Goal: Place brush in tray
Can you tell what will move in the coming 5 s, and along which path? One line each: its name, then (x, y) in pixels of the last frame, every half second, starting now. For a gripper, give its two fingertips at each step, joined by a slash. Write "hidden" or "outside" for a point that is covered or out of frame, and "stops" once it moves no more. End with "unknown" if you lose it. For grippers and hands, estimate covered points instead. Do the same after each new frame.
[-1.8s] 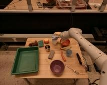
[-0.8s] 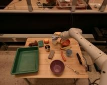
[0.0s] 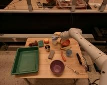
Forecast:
robot's right gripper: (61, 42)/(54, 34) (61, 42)/(54, 34) (64, 40)/(56, 33) (73, 39)/(62, 35) (81, 49)/(68, 46) (86, 51)/(73, 48) (87, 52)/(74, 49) (92, 54)/(80, 52) (90, 55)/(78, 55) (89, 56)/(77, 57) (88, 56)/(76, 57)

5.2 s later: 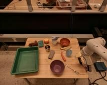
black-handled dish brush: (83, 63) (83, 63) (83, 63) (83, 63) (83, 63) (83, 63) (83, 63) (83, 63) (82, 64) stops
robot's right gripper: (87, 56)/(76, 57) (86, 56)/(75, 58) (87, 58)/(76, 60) (87, 60)/(76, 61) (87, 61)/(75, 61) (86, 61)/(75, 62) (85, 62)/(74, 62) (84, 62)/(75, 63) (83, 63)/(77, 63) (82, 63)/(76, 63) (82, 64)/(76, 64)

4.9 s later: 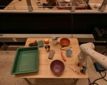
black-handled dish brush: (81, 64) (81, 64) (81, 64) (81, 64) (81, 64) (81, 64) (82, 61) (83, 56) (77, 46) (71, 36) (67, 36)
robot's right gripper: (82, 63)/(76, 64) (83, 63)/(76, 64) (83, 63)/(75, 63) (83, 63)/(75, 62) (80, 62)/(77, 62) (78, 62)/(78, 62) (79, 59)/(78, 59) (80, 52)/(80, 52) (77, 41)/(77, 41) (68, 33)/(67, 33) (68, 33)/(68, 33)

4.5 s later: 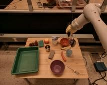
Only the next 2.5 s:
black-handled dish brush: (71, 36) (67, 36) (62, 35) (57, 35) (46, 39) (36, 43)
robot's right gripper: (68, 33)/(67, 33) (68, 33)/(68, 33) (66, 32)/(65, 32) (53, 33)/(53, 33) (38, 38)/(37, 38) (27, 44)/(26, 44)

